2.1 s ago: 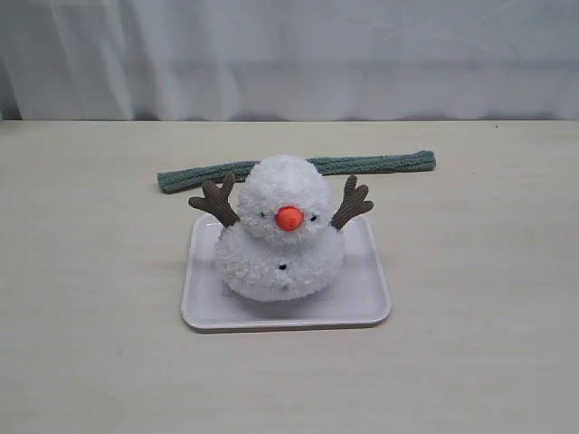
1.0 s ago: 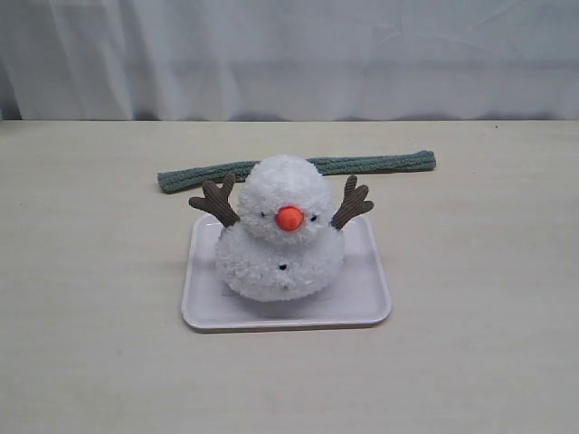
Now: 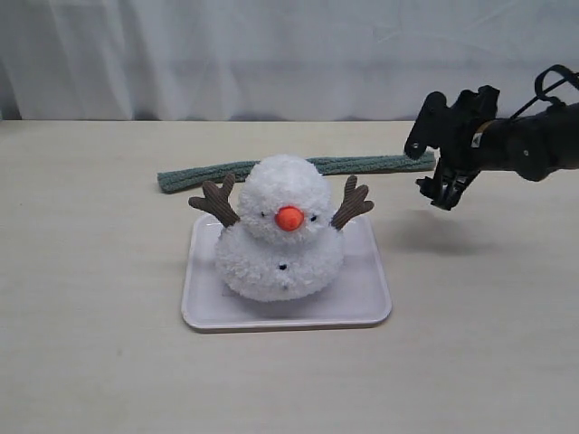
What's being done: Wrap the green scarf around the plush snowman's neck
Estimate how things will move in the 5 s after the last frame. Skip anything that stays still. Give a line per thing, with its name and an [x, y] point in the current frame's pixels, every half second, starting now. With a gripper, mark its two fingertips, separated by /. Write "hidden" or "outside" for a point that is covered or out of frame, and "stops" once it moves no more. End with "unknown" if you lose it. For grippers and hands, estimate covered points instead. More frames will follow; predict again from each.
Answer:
green knitted scarf: [297, 168] [297, 168] [297, 168] [297, 168] [297, 168] [297, 168] [297, 168] [297, 168] [298, 169] [309, 175] [330, 188]
robot's right gripper: [423, 181]/[451, 120] [409, 161]/[443, 103] [388, 128]/[436, 95] [409, 171]/[429, 121] [395, 178]/[406, 125] [400, 188]/[402, 133] [400, 181]/[401, 150] [375, 178]/[380, 146] [376, 173]/[377, 166] [385, 187]/[386, 183] [420, 188]/[421, 185]

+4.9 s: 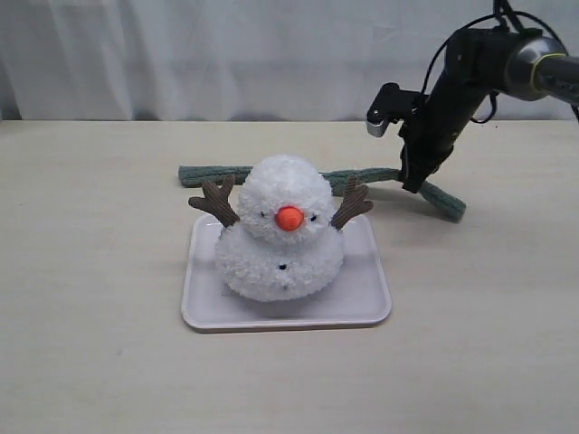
green knitted scarf: [323, 183] [360, 209] [385, 223] [380, 233] [382, 241] [381, 240] [384, 241] [423, 192] [465, 121] [424, 102] [332, 109]
robot's right gripper: [405, 180]/[406, 177] [434, 221]/[436, 220] [455, 246]/[457, 244] [442, 269]/[446, 267] [436, 278]/[460, 264] [434, 277]/[459, 258] [435, 280]/[442, 275] [468, 198]/[471, 196] outside outside outside

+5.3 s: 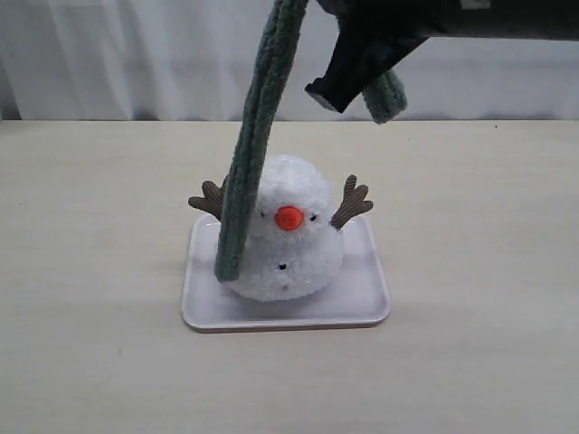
green knitted scarf: [276, 113] [242, 124] [234, 199] [262, 211] [270, 205] [270, 199] [270, 193] [278, 212] [281, 222] [266, 221] [255, 219]
robot's right gripper: outside outside [223, 121]/[224, 116] [294, 98]/[296, 93] [229, 60]/[231, 55] [289, 81]/[291, 77] [334, 104]/[336, 100] [345, 199]/[346, 195] [347, 217]/[349, 214] [336, 236]/[338, 233] [323, 263]/[347, 231]

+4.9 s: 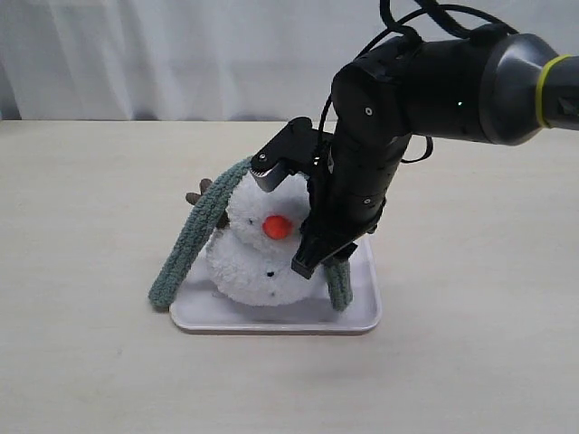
green knitted scarf: [253, 220] [261, 217] stops
robot's right gripper: [322, 260]/[343, 232] [327, 232]/[353, 198] [291, 146]/[329, 119] [285, 170]/[314, 150] [281, 159]/[303, 142] [284, 163]/[296, 153] [294, 159]/[297, 156] [298, 177]/[301, 174] [281, 140]/[305, 121] [154, 211]/[160, 153] [205, 139]/[220, 127]

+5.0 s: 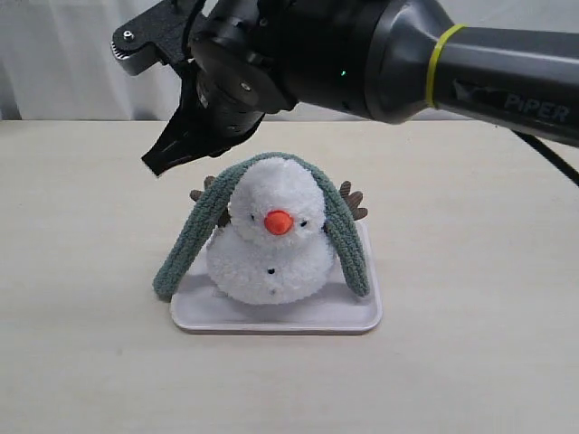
robot's right gripper: [205, 139]/[220, 127] [224, 168]/[227, 166] [226, 165]/[229, 162] [236, 171]/[238, 169] [211, 191]/[213, 189] [140, 258]/[146, 201] [194, 283]/[172, 238] [188, 259]/[184, 252] [201, 274]/[179, 237] [191, 252]/[189, 248] [171, 257]/[170, 253]

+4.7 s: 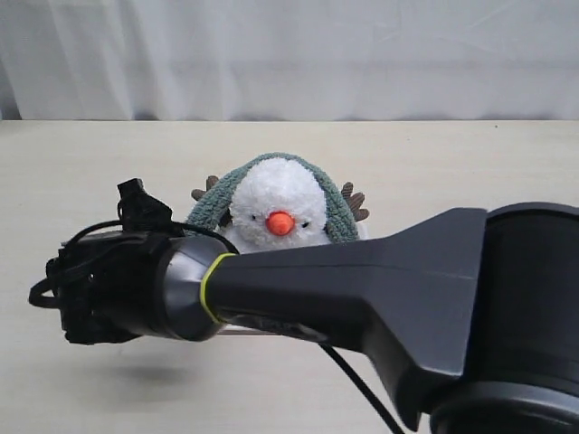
green knitted scarf: [262, 215] [257, 217] [255, 213] [259, 201] [260, 194] [258, 196] [260, 208] [263, 213] [279, 220] [273, 222] [273, 222]
robot's right gripper: [179, 251]/[178, 247] [172, 263]/[171, 258] [181, 281]/[180, 277] [198, 208]/[198, 204] [178, 169]/[179, 164] [173, 194]/[173, 189] [196, 248]/[196, 244] [207, 268]/[207, 261] [245, 296]/[244, 248] [213, 287]/[210, 232] [232, 139]/[235, 137]

